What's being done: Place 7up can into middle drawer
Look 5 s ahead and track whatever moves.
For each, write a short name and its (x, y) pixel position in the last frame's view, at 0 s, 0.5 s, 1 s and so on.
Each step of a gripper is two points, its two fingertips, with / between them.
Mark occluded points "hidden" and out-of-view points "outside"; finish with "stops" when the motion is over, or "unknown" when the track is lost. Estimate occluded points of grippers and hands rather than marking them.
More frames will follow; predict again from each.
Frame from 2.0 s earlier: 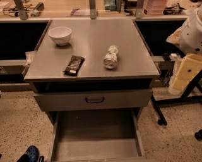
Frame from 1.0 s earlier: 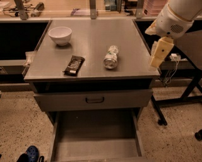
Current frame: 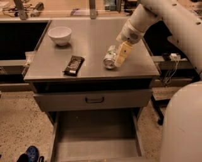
silver and green 7up can: (111, 57) (110, 57) (108, 59) (108, 61) (109, 65) (108, 68) (97, 75) (94, 82) (85, 90) (98, 97) (101, 99)
robot gripper with yellow fingers: (116, 66)/(116, 39) (111, 67)/(111, 47) (109, 70)/(110, 50) (110, 73)/(108, 51) (114, 77)/(107, 53) (114, 81)/(104, 55) (107, 89)/(89, 59) (107, 93)/(81, 68) (102, 96)/(66, 82) (114, 100)/(79, 93) (117, 101)/(82, 96)

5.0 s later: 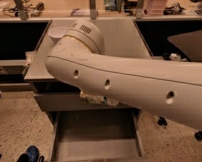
silver and green 7up can: (101, 99) (134, 120) (142, 123) (138, 126) (121, 132) (113, 145) (105, 158) (107, 153) (110, 144) (109, 143) (108, 142)
robot gripper with yellow fingers: (117, 101)/(82, 96) (150, 121)/(116, 116) (158, 125)/(125, 119) (153, 127)/(121, 122) (134, 132)/(106, 130) (126, 144)/(99, 143) (117, 155)/(92, 157) (119, 152)/(94, 152) (121, 144)/(98, 141) (119, 144)/(98, 139) (118, 144)/(98, 139)

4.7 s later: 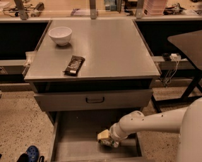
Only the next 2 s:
robot gripper with yellow fingers: (119, 144)/(98, 139) (118, 144)/(98, 139) (118, 144)/(98, 139) (118, 144)/(97, 139) (117, 144)/(95, 137)

